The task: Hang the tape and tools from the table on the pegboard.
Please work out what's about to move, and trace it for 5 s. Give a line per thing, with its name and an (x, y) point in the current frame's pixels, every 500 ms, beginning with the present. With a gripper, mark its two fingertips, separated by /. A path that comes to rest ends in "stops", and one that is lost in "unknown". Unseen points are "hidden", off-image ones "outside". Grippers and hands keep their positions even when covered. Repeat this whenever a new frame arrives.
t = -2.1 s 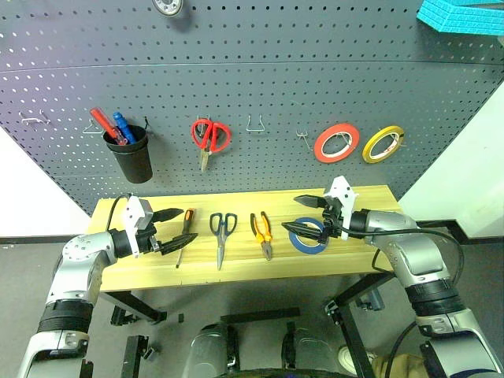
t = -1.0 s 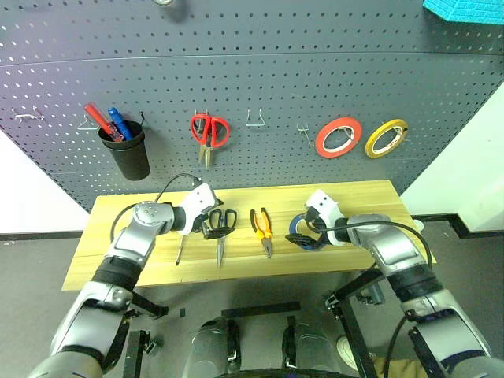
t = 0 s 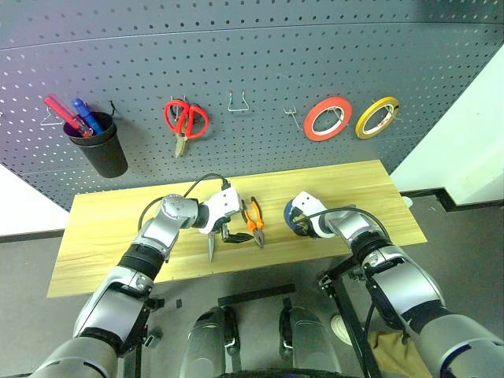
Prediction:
blue tape roll: (302, 216) (307, 205) (303, 141) (300, 127) (288, 129) (293, 127) (298, 111) (301, 100) (298, 104) (293, 112) (291, 120)
orange and black pliers: (254, 221) (257, 220) (256, 221) (255, 223) (256, 224) (256, 223) (257, 214) (256, 210) (255, 181) (253, 133) (248, 90)
blue-handled scissors: (212, 226) (213, 224) (214, 225) (213, 226) (214, 228) (214, 227) (214, 217) (213, 211) (212, 214) (211, 218) (211, 222)
orange and black screwdriver: (169, 228) (174, 225) (174, 226) (174, 227) (175, 228) (175, 228) (174, 218) (172, 213) (171, 216) (170, 220) (171, 224)
left gripper: (247, 207)/(254, 236) (231, 198)/(242, 225) (217, 151)/(232, 180) (209, 124)/(230, 152) (206, 149)/(225, 176) (202, 189)/(217, 216) (197, 213)/(210, 240) (197, 213)/(210, 240) (196, 194)/(209, 220) (193, 162)/(209, 189) (185, 141)/(202, 167)
right gripper: (294, 213)/(296, 229) (306, 213)/(304, 222) (298, 157)/(290, 167) (294, 141)/(287, 148) (281, 151)/(269, 162) (279, 178)/(260, 200) (259, 191)/(250, 217) (248, 193)/(244, 212) (250, 177)/(245, 186) (253, 134)/(242, 144) (248, 95)/(236, 103)

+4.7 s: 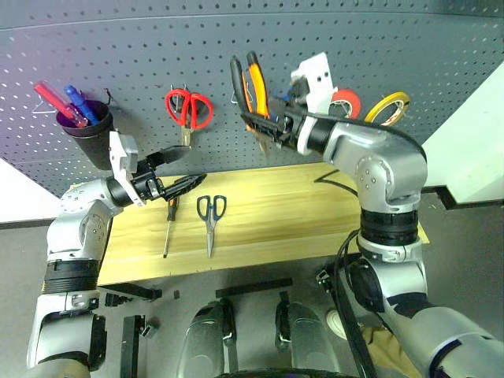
blue tape roll: (291, 116) (290, 123) (289, 131) (289, 134) (289, 134) (290, 134) (297, 133) (303, 132) (307, 130) (307, 124) (307, 122)
orange and black pliers: (253, 101) (245, 82) (238, 64) (234, 63) (235, 65) (235, 68) (245, 77) (255, 90) (261, 93) (260, 87) (260, 84)
blue-handled scissors: (210, 220) (211, 224) (212, 228) (212, 230) (213, 230) (213, 230) (218, 229) (222, 228) (223, 226) stops
orange and black screwdriver: (170, 222) (171, 226) (172, 229) (173, 231) (173, 230) (174, 230) (178, 228) (182, 226) (183, 224) stops
left gripper: (191, 147)/(207, 175) (180, 137)/(199, 162) (169, 127)/(191, 149) (166, 124)/(189, 145) (173, 130)/(196, 149) (180, 135)/(203, 154) (186, 157)/(210, 171) (194, 182)/(219, 190) (200, 209)/(224, 212) (206, 227)/(229, 231) (214, 235)/(226, 236)
right gripper: (253, 106)/(241, 115) (245, 87)/(233, 96) (238, 69)/(226, 76) (234, 67)/(222, 75) (234, 69)/(223, 76) (235, 71)/(224, 78) (249, 104)/(237, 118) (265, 145)/(252, 168) (280, 177)/(269, 206) (292, 185)/(286, 212) (296, 187)/(292, 212)

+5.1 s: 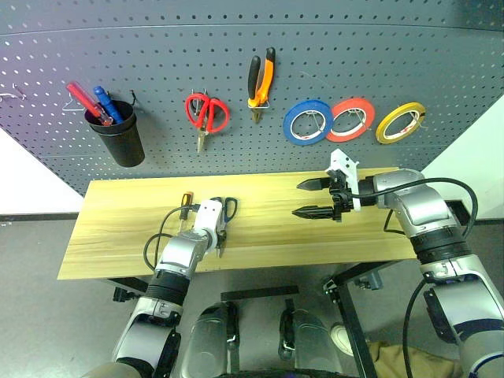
orange and black pliers: (260, 84) (257, 83) (260, 82) (265, 83) (269, 85) (268, 88) (265, 91) (263, 93) (262, 94) (262, 96) (262, 88)
blue-handled scissors: (222, 222) (218, 223) (213, 199) (205, 160) (205, 132) (213, 124) (212, 124) (208, 126) (208, 129) (210, 136) (208, 131)
left gripper: (217, 235)/(224, 235) (210, 230)/(216, 232) (201, 209)/(206, 214) (193, 180)/(200, 186) (195, 157)/(202, 162) (204, 144)/(210, 149) (203, 143)/(209, 147) (200, 144)/(205, 148) (187, 150)/(199, 157) (160, 166)/(186, 178) (161, 182)/(190, 190)
right gripper: (296, 187)/(291, 212) (299, 187)/(294, 213) (295, 165)/(288, 195) (294, 138)/(285, 169) (295, 126)/(285, 157) (297, 126)/(288, 156) (300, 125)/(290, 156) (303, 125)/(292, 156) (300, 128)/(289, 159) (289, 137)/(280, 170) (274, 155)/(265, 183)

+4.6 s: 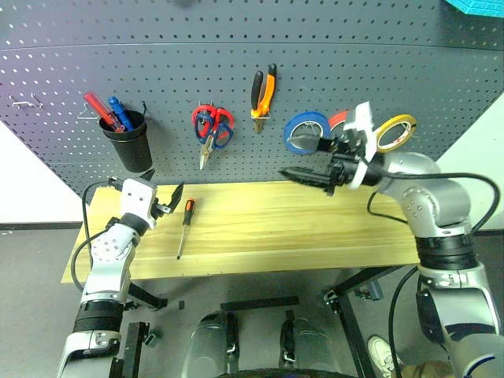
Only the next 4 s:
blue tape roll: (307, 132) (309, 123) (311, 114) (305, 112) (310, 114) (317, 121) (317, 129) (303, 131) (302, 134)
orange and black pliers: (262, 97) (262, 85) (262, 74) (255, 71) (261, 74) (271, 80) (273, 89) (257, 94) (257, 99)
blue-handled scissors: (210, 137) (208, 129) (205, 121) (199, 120) (205, 122) (215, 125) (218, 132) (205, 135) (207, 139)
orange and black screwdriver: (186, 225) (183, 221) (179, 217) (176, 219) (156, 171) (127, 103) (108, 64) (124, 114) (130, 119)
left gripper: (154, 169)/(184, 182) (163, 185)/(191, 192) (172, 200)/(199, 203) (175, 203)/(186, 204) (150, 157)/(163, 156) (116, 90)/(133, 88) (95, 52)/(114, 49) (98, 50)/(135, 56) (181, 163)/(196, 181)
right gripper: (287, 139)/(278, 172) (271, 158)/(262, 186) (254, 177)/(245, 200) (256, 175)/(247, 199) (275, 146)/(266, 171) (291, 111)/(282, 137) (293, 101)/(281, 131) (302, 103)/(289, 135) (303, 158)/(292, 184)

